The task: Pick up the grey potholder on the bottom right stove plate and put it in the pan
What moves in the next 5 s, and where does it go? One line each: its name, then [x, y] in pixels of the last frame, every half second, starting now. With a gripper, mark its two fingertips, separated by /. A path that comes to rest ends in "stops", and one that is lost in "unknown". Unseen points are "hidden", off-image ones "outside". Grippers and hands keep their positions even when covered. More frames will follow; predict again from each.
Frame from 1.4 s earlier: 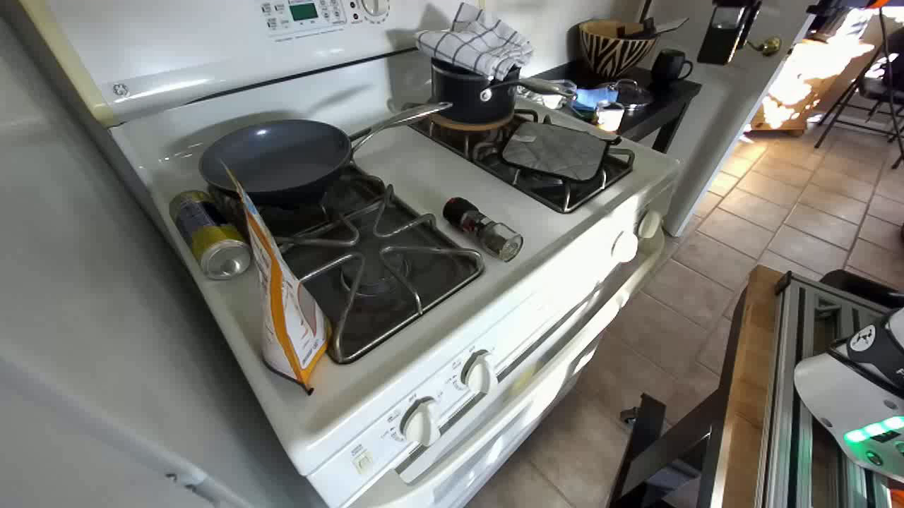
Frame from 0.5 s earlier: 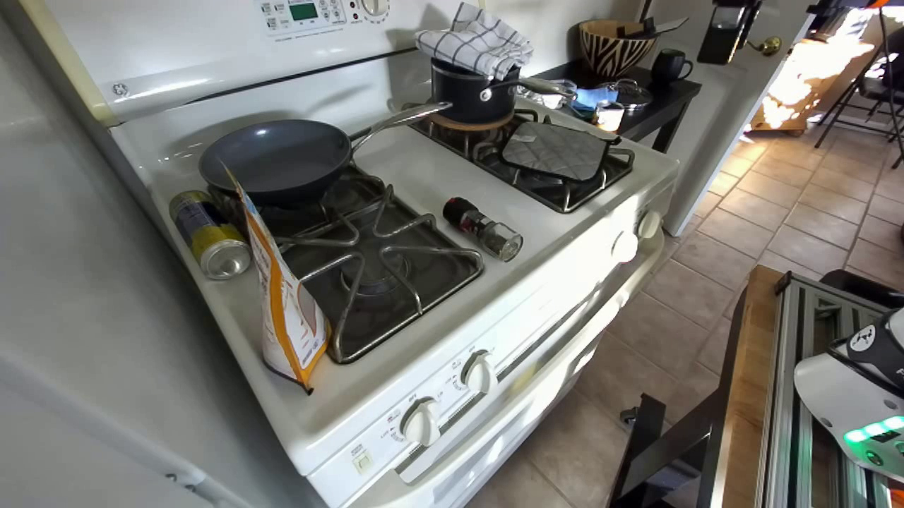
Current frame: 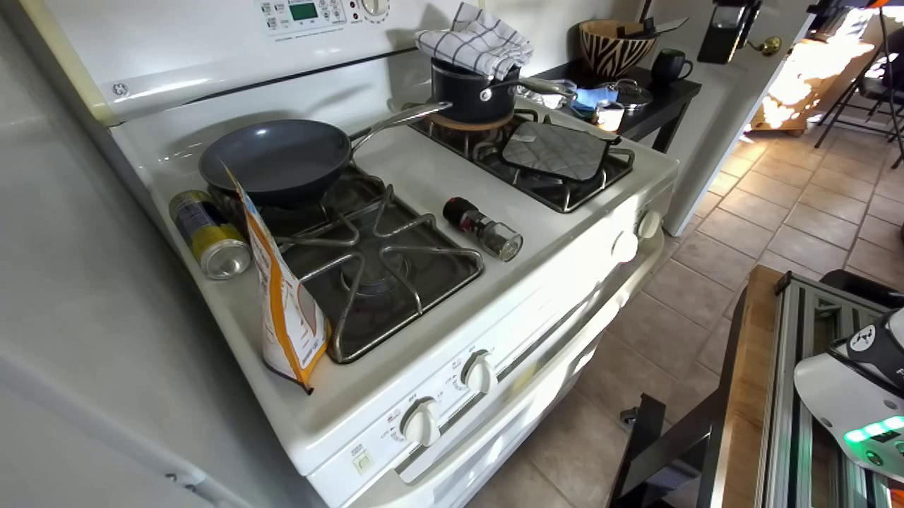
gripper: [729, 48]/[715, 64] [717, 66]/[701, 81] [693, 116]/[682, 126] [696, 111]/[686, 119] [701, 82]/[695, 78] [716, 76]/[705, 69] [692, 73]/[675, 70] [679, 92]/[674, 88] [646, 117]/[642, 109] [640, 121]/[636, 113] [630, 125]/[632, 117]

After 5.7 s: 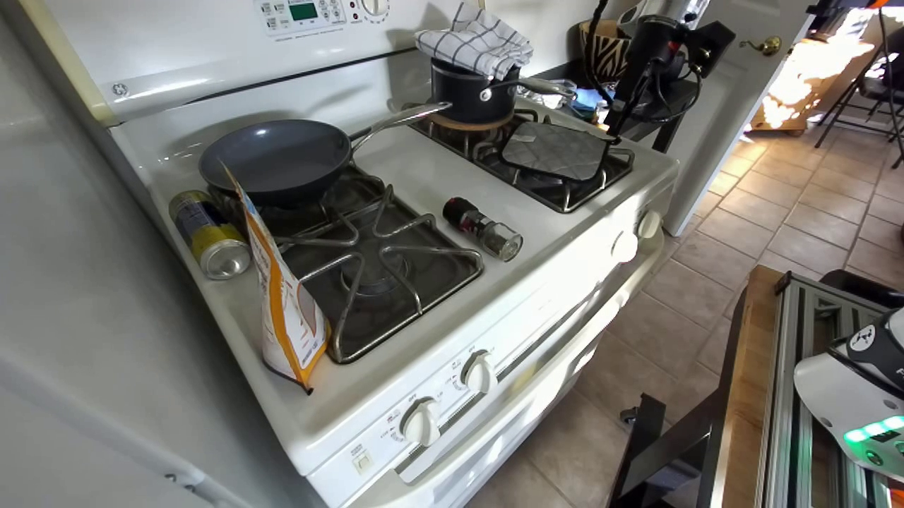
gripper: [610, 136]/[609, 126] [599, 142]/[595, 135] [587, 149]/[583, 143] [585, 150]/[584, 149] [594, 128]/[593, 127] [592, 132]/[591, 131] [582, 139]/[581, 138] [638, 84]/[638, 82] [668, 46]/[669, 42] [650, 93]/[645, 83] [635, 128]/[623, 117]

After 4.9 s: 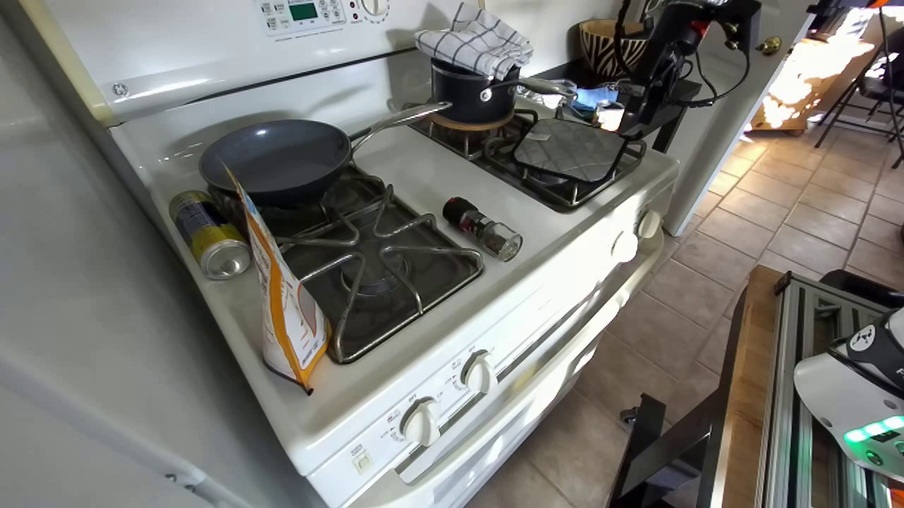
grey quilted potholder: [569, 150] [569, 150] [566, 151] [573, 140] [613, 92] [626, 45] [623, 42] [577, 3] [524, 0] [481, 0] [362, 0]
gripper: [643, 123]/[631, 113] [612, 133]/[600, 123] [596, 136]/[593, 134] [600, 119]/[600, 119] [644, 51]/[644, 51] outside outside outside outside outside outside

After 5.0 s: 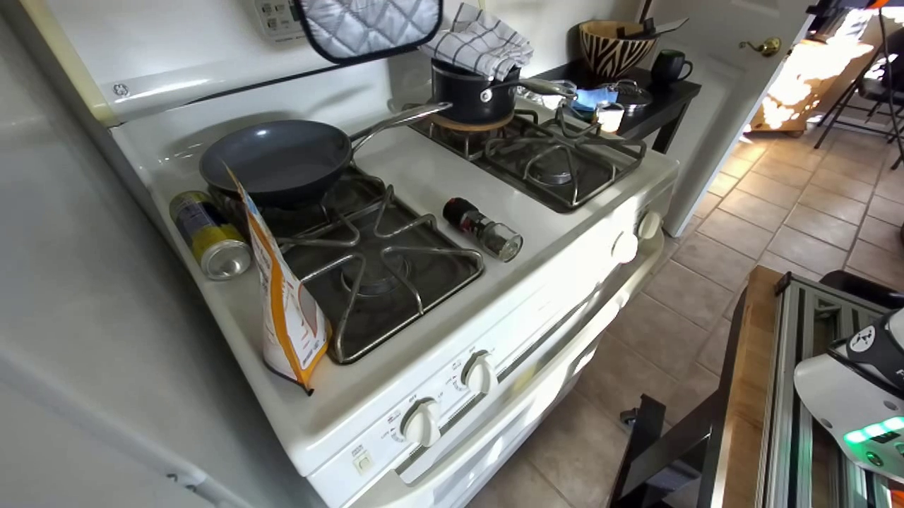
grey quilted potholder: [362, 0] [305, 0] [266, 11] [253, 40] [240, 46] [227, 56] [210, 74] [204, 92] [217, 117] [248, 127] [281, 134]
gripper: outside outside outside outside outside outside [224, 18]/[225, 19] [212, 41]/[213, 43] [221, 85]/[222, 86] [250, 72]/[251, 73] [273, 83]/[289, 92]

